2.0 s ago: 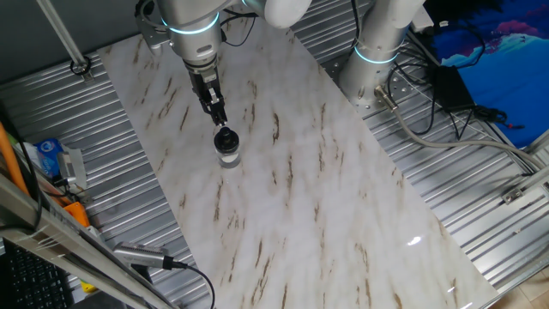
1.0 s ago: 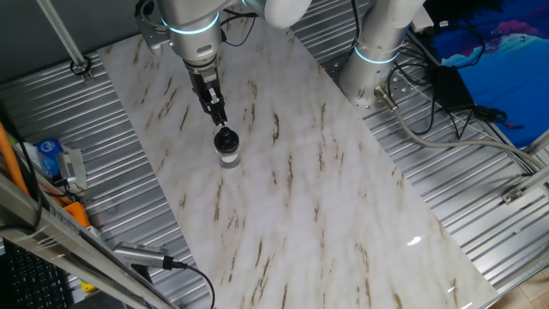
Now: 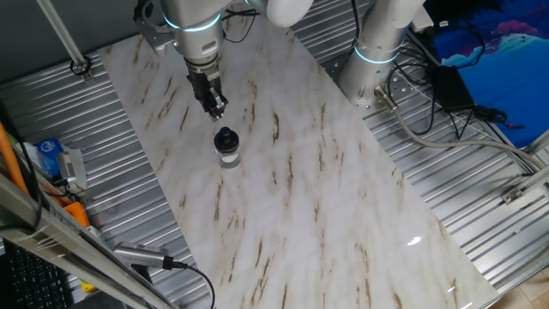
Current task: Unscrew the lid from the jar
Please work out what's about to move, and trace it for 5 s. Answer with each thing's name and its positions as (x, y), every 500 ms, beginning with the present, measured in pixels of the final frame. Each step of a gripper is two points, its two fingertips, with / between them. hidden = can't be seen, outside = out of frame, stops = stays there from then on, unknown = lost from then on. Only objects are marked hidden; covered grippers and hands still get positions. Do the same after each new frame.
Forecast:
gripper: (217, 121)/(208, 109) (213, 115)/(213, 114) (213, 114)/(213, 114) (212, 115)/(212, 115) (213, 114)/(213, 114) (213, 114)/(213, 114) (213, 115)/(213, 115) (213, 114)/(213, 114) (223, 109)/(223, 109) (232, 112)/(230, 111) (239, 122)/(230, 118)

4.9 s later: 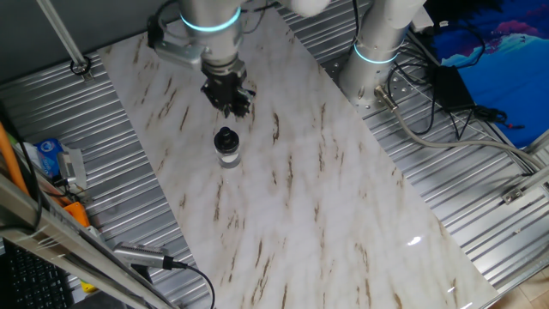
gripper: (237, 119)/(230, 117) (241, 130)/(226, 126) (250, 131)/(216, 128) (250, 129)/(211, 127) (245, 130)/(207, 130) (245, 130)/(210, 129) (243, 132)/(213, 129) (243, 133)/(213, 127) (243, 133)/(213, 127) (241, 135)/(212, 129) (241, 137)/(212, 132)

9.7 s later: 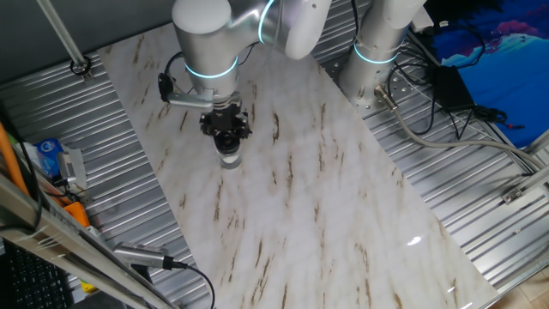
gripper: (240, 141)/(217, 140) (240, 140)/(217, 141) (240, 138)/(217, 143) (239, 136)/(218, 145) (237, 136)/(218, 148) (236, 135)/(220, 150) (234, 134)/(222, 151) (233, 134)/(224, 152) (232, 133)/(225, 152) stops

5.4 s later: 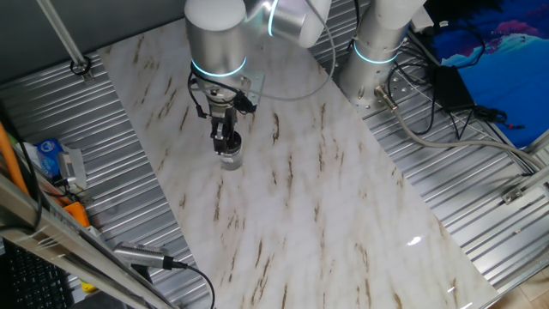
gripper: (229, 132)/(224, 152) (229, 129)/(223, 149) (231, 127)/(220, 146) (232, 129)/(215, 145) (233, 134)/(212, 143) (234, 138)/(210, 141) (234, 143)/(209, 140) (233, 145)/(210, 139) (234, 148)/(212, 138) stops

